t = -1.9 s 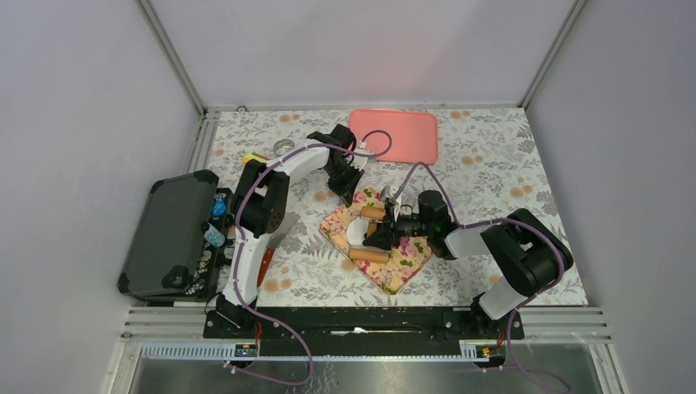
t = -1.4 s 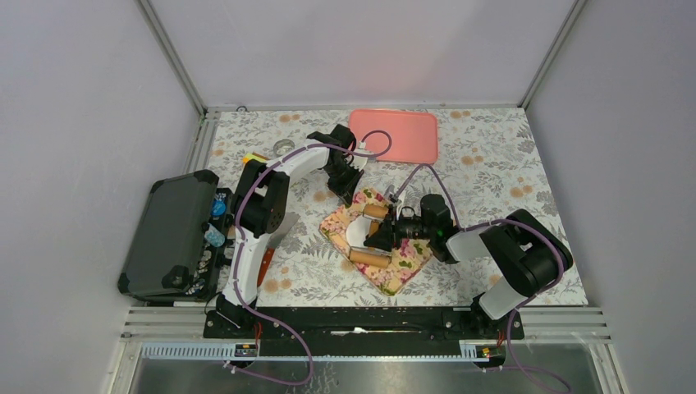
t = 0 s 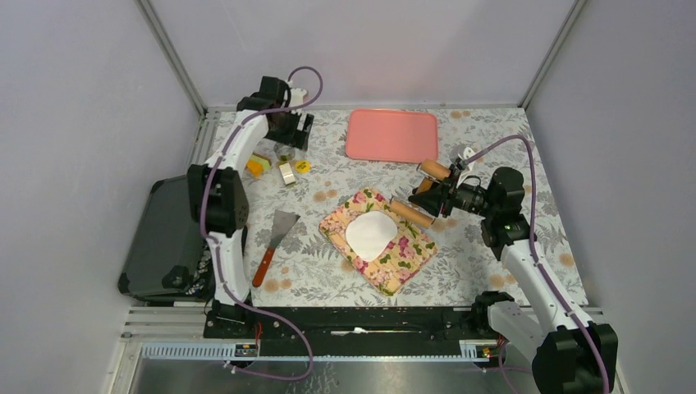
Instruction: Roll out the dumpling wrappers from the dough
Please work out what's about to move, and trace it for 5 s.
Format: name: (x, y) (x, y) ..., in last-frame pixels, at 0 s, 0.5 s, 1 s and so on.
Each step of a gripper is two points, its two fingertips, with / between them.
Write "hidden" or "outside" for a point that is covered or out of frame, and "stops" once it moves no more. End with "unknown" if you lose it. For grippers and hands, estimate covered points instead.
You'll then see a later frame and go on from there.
wooden double-ended roller: (424, 190) (423, 194) (423, 194) (430, 189) (436, 184) (444, 179) stops
robot's left gripper: (283, 142)/(306, 149) (289, 143)/(302, 147) (291, 149)/(297, 151) (292, 152)/(292, 152) (311, 159)/(311, 159) (359, 226)/(359, 227) (369, 249)/(369, 250) stops
robot's right gripper: (409, 196)/(412, 190) (409, 199)/(413, 193) (410, 198)/(414, 193) (412, 198)/(415, 192) (420, 189)/(424, 184) (431, 179)/(437, 175) stops

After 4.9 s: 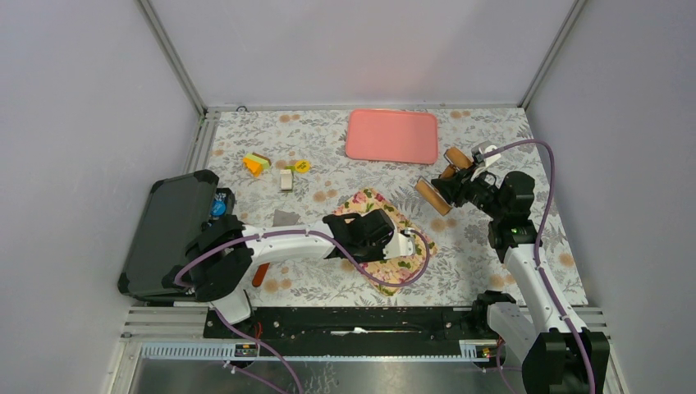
wooden double-ended roller: (446, 177) (446, 177) (442, 179) (430, 183) (382, 204) (371, 216) stops
robot's left gripper: (369, 252)/(370, 255) (370, 251)/(370, 253) (369, 242)/(371, 260) (344, 190)/(357, 220) (288, 187)/(307, 202) (287, 189)/(306, 203) (285, 188)/(304, 201) stops
robot's right gripper: (433, 179)/(439, 175) (433, 179)/(439, 175) (432, 180)/(438, 176) (417, 183)/(422, 180) (371, 208)/(374, 203) (359, 220)/(362, 214) (361, 223)/(363, 217) stops

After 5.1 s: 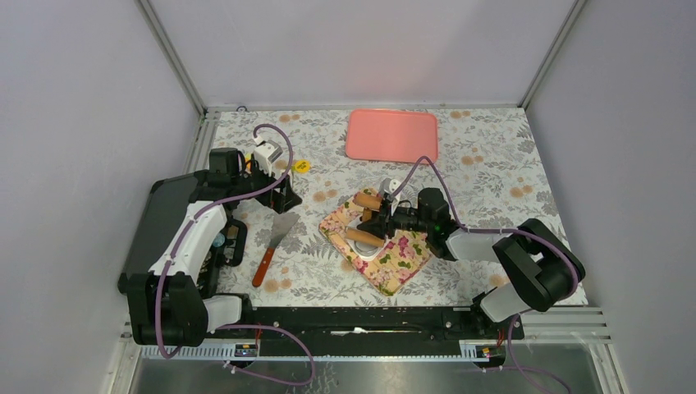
wooden double-ended roller: (368, 220) (367, 221) (360, 215) (359, 192) (356, 176) (373, 192) (375, 196) (364, 220) (368, 225) (365, 229) (362, 232)
robot's left gripper: (282, 185)/(302, 199) (281, 184)/(301, 199) (287, 188)/(303, 206) (289, 198)/(302, 219) (276, 195)/(293, 214) (265, 194)/(287, 211) stops
robot's right gripper: (359, 228)/(361, 221) (359, 227)/(361, 220) (351, 225)/(350, 218) (351, 203)/(347, 197) (348, 182)/(350, 178) (366, 191)/(373, 187) (369, 201)/(376, 196) (357, 225)/(363, 219) (361, 228)/(367, 222) (359, 231)/(365, 225) (355, 238)/(361, 231)

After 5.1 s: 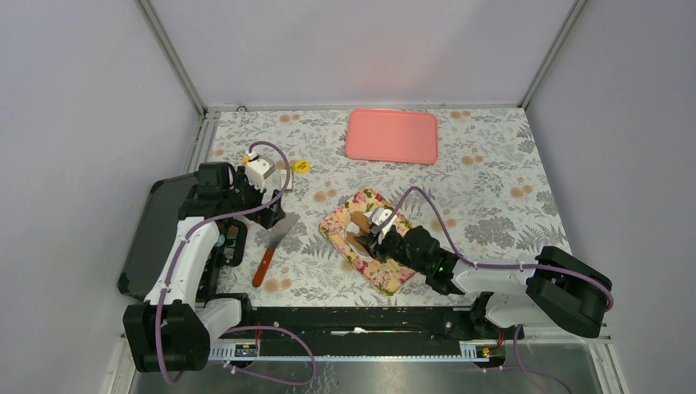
wooden double-ended roller: (361, 233) (369, 225) (372, 218) hidden hidden (420, 182) stops
robot's left gripper: (262, 197)/(285, 214) (263, 198)/(285, 214) (264, 198)/(286, 214) (265, 197)/(287, 214) (263, 195)/(286, 212) (263, 193)/(286, 211) (263, 193)/(286, 211) (302, 188)/(316, 214) (352, 241)/(352, 241) (364, 247)/(364, 247) (364, 248)/(364, 248)
robot's right gripper: (356, 238)/(361, 231) (365, 227)/(370, 221) (367, 224)/(372, 218) (400, 183)/(407, 177) (443, 177)/(450, 172) (431, 168)/(440, 162) (413, 185)/(430, 172) (393, 166)/(409, 155) (377, 223)/(377, 223) (374, 232)/(374, 232) (373, 240)/(373, 240)

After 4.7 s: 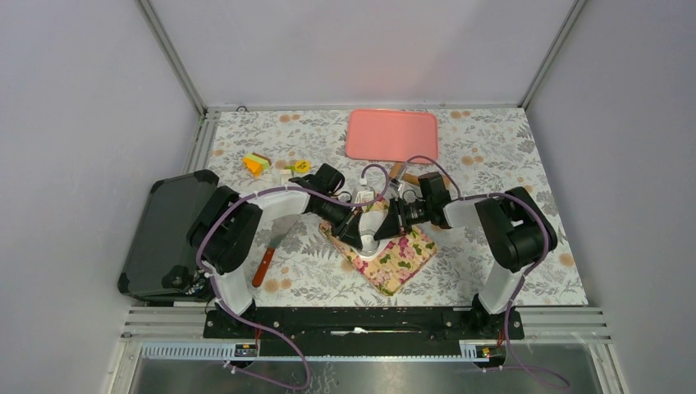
robot's left gripper: (363, 248)/(363, 248) (366, 246)/(366, 246) (366, 244)/(366, 244) (343, 202)/(349, 209) (333, 188)/(346, 195) (338, 202)/(346, 206) (346, 206)/(346, 206) stops
robot's right gripper: (374, 237)/(374, 237) (373, 240)/(373, 240) (371, 235)/(371, 235) (369, 216)/(375, 211) (368, 241)/(366, 211) (360, 248)/(356, 219) (364, 250)/(363, 221) (362, 247)/(363, 217) (363, 252)/(363, 224) (365, 254)/(366, 230) (365, 253)/(366, 230)

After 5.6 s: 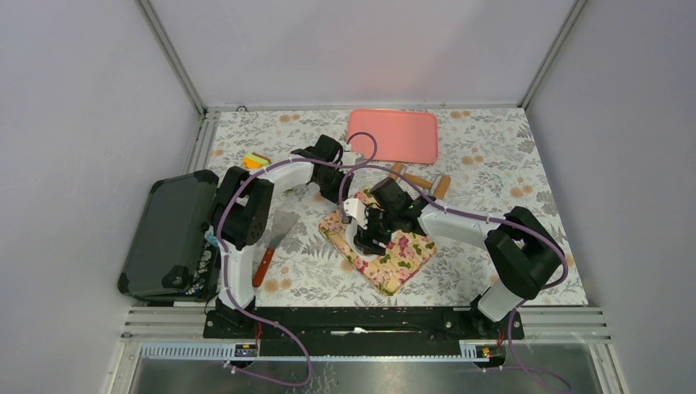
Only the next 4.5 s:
robot's right gripper: (365, 252)/(367, 231) (364, 252)/(369, 230) (363, 252)/(371, 231) (363, 252)/(372, 233) (368, 256)/(377, 230) (372, 248)/(368, 216) (376, 256)/(359, 230) stops

